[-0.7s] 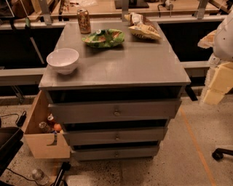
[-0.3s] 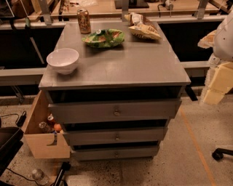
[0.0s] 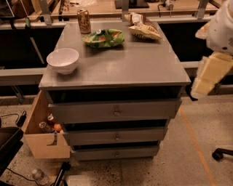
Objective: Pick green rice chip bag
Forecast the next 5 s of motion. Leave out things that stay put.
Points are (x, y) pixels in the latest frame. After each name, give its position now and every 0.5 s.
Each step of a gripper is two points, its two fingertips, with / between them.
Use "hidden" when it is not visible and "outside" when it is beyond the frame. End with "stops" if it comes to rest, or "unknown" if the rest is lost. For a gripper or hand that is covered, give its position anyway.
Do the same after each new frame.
robot gripper: (197, 96)/(197, 35) (176, 66)/(188, 13) (163, 47)/(179, 3) (157, 37)/(174, 0) (150, 34)/(165, 0) (137, 32)/(151, 0) (124, 35)/(138, 1) (115, 40)/(128, 2) (108, 43)/(118, 4) (102, 46)/(111, 6) (99, 48)/(106, 9)

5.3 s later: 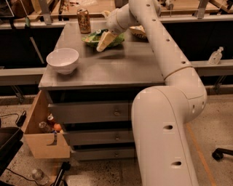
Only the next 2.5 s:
green rice chip bag: (104, 39) (103, 39) (103, 38) (102, 38) (102, 37) (108, 30)
robot gripper: (99, 50)/(103, 13) (101, 49)/(103, 21) (102, 48)/(104, 26) (101, 46)/(103, 27) (101, 45)/(103, 28) (108, 38)/(110, 19)

